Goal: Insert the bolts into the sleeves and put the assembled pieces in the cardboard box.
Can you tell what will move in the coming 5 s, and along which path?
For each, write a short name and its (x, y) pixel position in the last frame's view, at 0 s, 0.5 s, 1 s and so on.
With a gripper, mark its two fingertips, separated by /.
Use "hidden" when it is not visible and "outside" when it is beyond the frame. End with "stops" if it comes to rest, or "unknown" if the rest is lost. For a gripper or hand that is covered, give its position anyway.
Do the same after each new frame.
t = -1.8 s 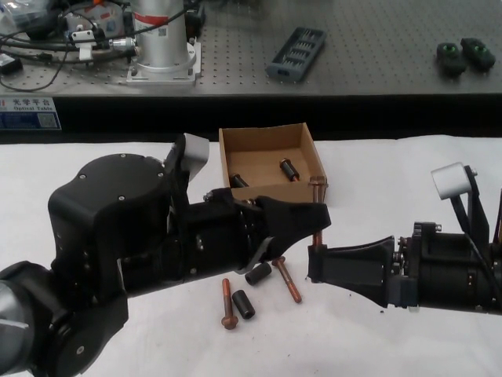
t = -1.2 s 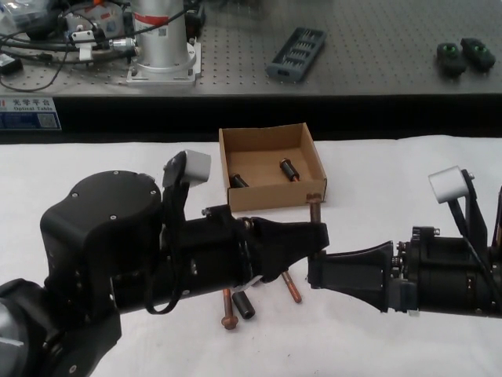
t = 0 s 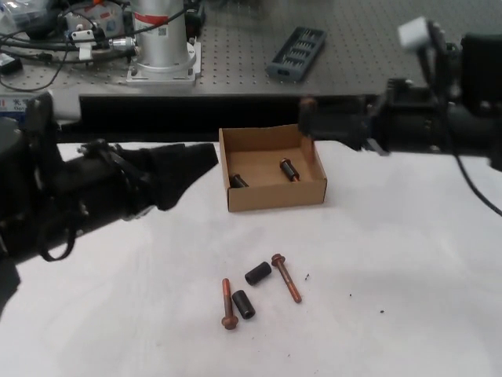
copper flange bolt: (309, 130) (269, 137) (276, 146) (260, 175) (250, 178) (249, 178) hidden hidden hidden hidden hidden
black cylindrical sleeve: (308, 122) (268, 130) (275, 139) (259, 174) (250, 177) (248, 177) hidden hidden hidden hidden hidden
robot's left gripper: (188, 156)/(208, 156) (169, 192)/(189, 197) (168, 208)/(188, 213) (168, 206)/(188, 214) (158, 203)/(180, 210) (110, 175)/(136, 181) (73, 174)/(100, 180) stops
robot's right gripper: (303, 120)/(307, 120) (268, 130)/(271, 132) (275, 135)/(280, 137) (277, 134)/(291, 142) (295, 142)/(313, 148) (242, 251)/(259, 248) (245, 268)/(263, 260) (237, 291)/(255, 282) (223, 321)/(242, 313) (217, 319)/(236, 312) (218, 322)/(235, 317)

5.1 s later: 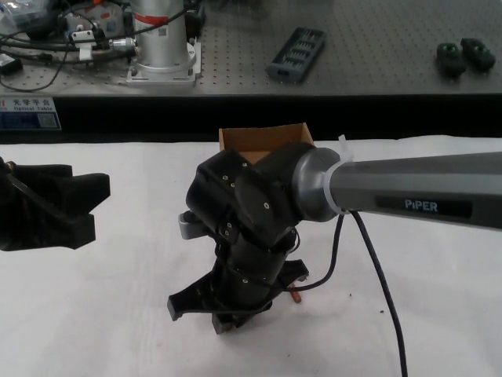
copper flange bolt: (228, 304) hidden (262, 334) hidden hidden hidden hidden hidden hidden hidden hidden
robot's left gripper: (70, 176)/(98, 183) (64, 169)/(92, 176) (61, 166)/(90, 176) (56, 162)/(86, 178) (83, 189)/(109, 214) (215, 273)/(223, 310) (247, 357)/outside outside outside outside outside
robot's right gripper: (222, 322)/(233, 319) (259, 341)/(266, 335) (274, 361)/(277, 352) outside (285, 355)/(292, 333) (372, 106)/(390, 102) (367, 209)/(382, 209) (365, 270)/(379, 270) (363, 272)/(376, 271) (360, 276)/(372, 276) (359, 276)/(372, 276)

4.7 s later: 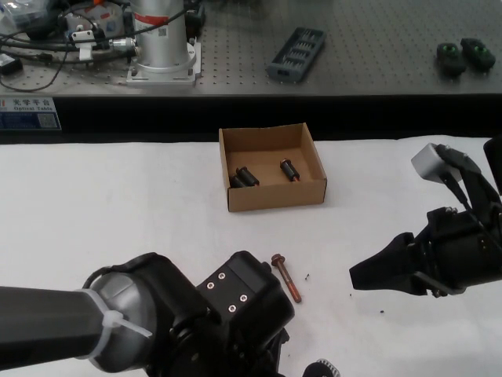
copper flange bolt: hidden hidden hidden hidden hidden (237, 265) (170, 208) (109, 188) (73, 194) (65, 188) (62, 185)
robot's left gripper: outside outside outside outside outside (255, 288)/(261, 292) (174, 185)/(180, 184) (101, 210)/(107, 207) (66, 193)/(72, 189) (58, 187)/(64, 183) (59, 185)/(64, 181)
robot's right gripper: (360, 276)/(372, 276) (359, 276)/(372, 276) (359, 275)/(372, 275) (358, 274)/(370, 274) (358, 273)/(370, 273) (357, 270)/(369, 270) (285, 269)/(300, 266) (287, 291)/(303, 285) (255, 300)/(275, 291) (260, 303)/(279, 293) (267, 303)/(279, 297)

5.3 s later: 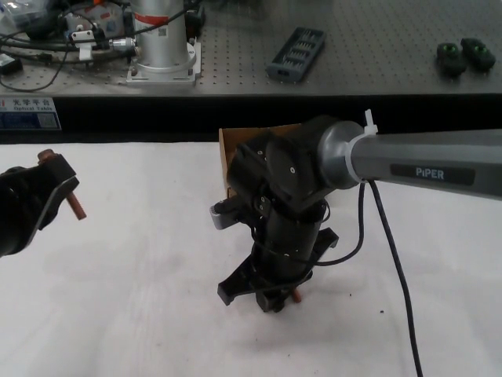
copper flange bolt: (64, 184) (75, 176) (141, 151) (232, 155) (247, 205) (261, 223) (273, 238) (275, 242) (273, 247) stops
black cylindrical sleeve: (273, 298) (249, 281) (262, 283) (272, 298) (277, 309) (278, 317) (279, 324) (281, 319) (284, 306) stops
robot's left gripper: (62, 184)/(68, 180) (75, 177)/(80, 173) (143, 146)/(146, 142) (228, 143)/(231, 138) (250, 214)/(254, 210) (255, 227)/(259, 223) (273, 236)/(276, 233) (273, 237)/(277, 234) (274, 246)/(277, 243) stops
robot's right gripper: (270, 303)/(280, 298) (241, 277)/(249, 273) (260, 285)/(268, 283) (270, 292)/(276, 290) (274, 313)/(279, 308) (273, 315)/(278, 309) (275, 322)/(280, 316) (275, 319)/(280, 313) (282, 299)/(287, 293) (280, 302)/(284, 297) (278, 305)/(283, 300)

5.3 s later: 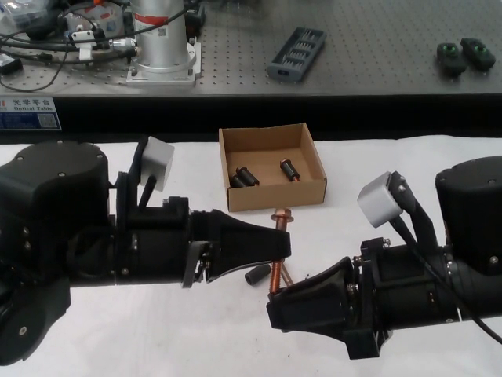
copper flange bolt: (278, 251) (280, 246) (281, 241) (283, 233) (288, 216) (291, 205) (292, 202) (295, 196) (297, 180) (302, 153) (317, 105)
black cylindrical sleeve: (281, 310) (281, 304) (282, 297) (284, 288) (290, 270) (295, 255) (298, 249) (300, 240) (302, 224) (303, 200) (314, 144)
robot's left gripper: (278, 251)/(281, 248) (280, 246)/(283, 244) (282, 241)/(284, 239) (283, 232)/(286, 230) (290, 218)/(294, 216) (289, 207)/(293, 205) (290, 207)/(293, 205) (284, 215)/(298, 212) (235, 181)/(258, 179) (219, 121)/(233, 113) (224, 152)/(239, 145)
robot's right gripper: (277, 306)/(281, 301) (274, 305)/(278, 299) (271, 294)/(275, 289) (280, 280)/(284, 276) (287, 258)/(291, 255) (295, 243)/(299, 241) (296, 241)/(300, 239) (299, 232)/(303, 231) (300, 216)/(304, 214) (302, 189)/(306, 186) (313, 124)/(315, 121)

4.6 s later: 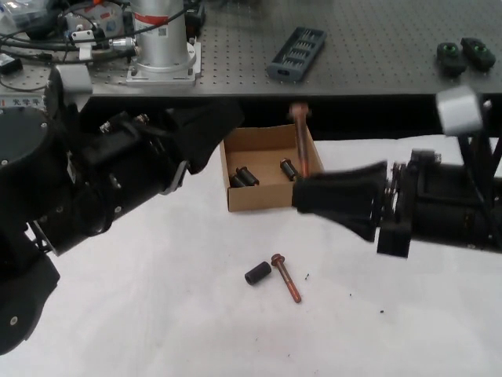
copper flange bolt: (303, 148) (321, 94) (309, 162) (294, 206) (277, 155) (276, 131) (278, 137) (281, 142) (273, 153) (263, 165) (257, 173)
black cylindrical sleeve: (304, 194) (316, 132) (306, 173) (293, 195) (277, 144) (276, 123) (279, 128) (283, 134) (274, 147) (263, 162) (256, 170)
robot's left gripper: (219, 123)/(233, 116) (225, 152)/(240, 146) (225, 152)/(240, 146) (220, 176)/(238, 172) (194, 185)/(206, 181) (202, 191)/(214, 186) (211, 197)/(221, 192) (209, 182)/(219, 177) (214, 185)/(222, 181) (218, 160)/(224, 156) (237, 199)/(244, 196)
robot's right gripper: (305, 170)/(308, 167) (313, 126)/(315, 123) (307, 161)/(310, 158) (294, 203)/(298, 203) (273, 152)/(277, 155) (276, 126)/(280, 130) (284, 154)/(289, 158) (283, 138)/(288, 142) (279, 150)/(284, 154) (269, 143)/(281, 156) (318, 147)/(332, 151)

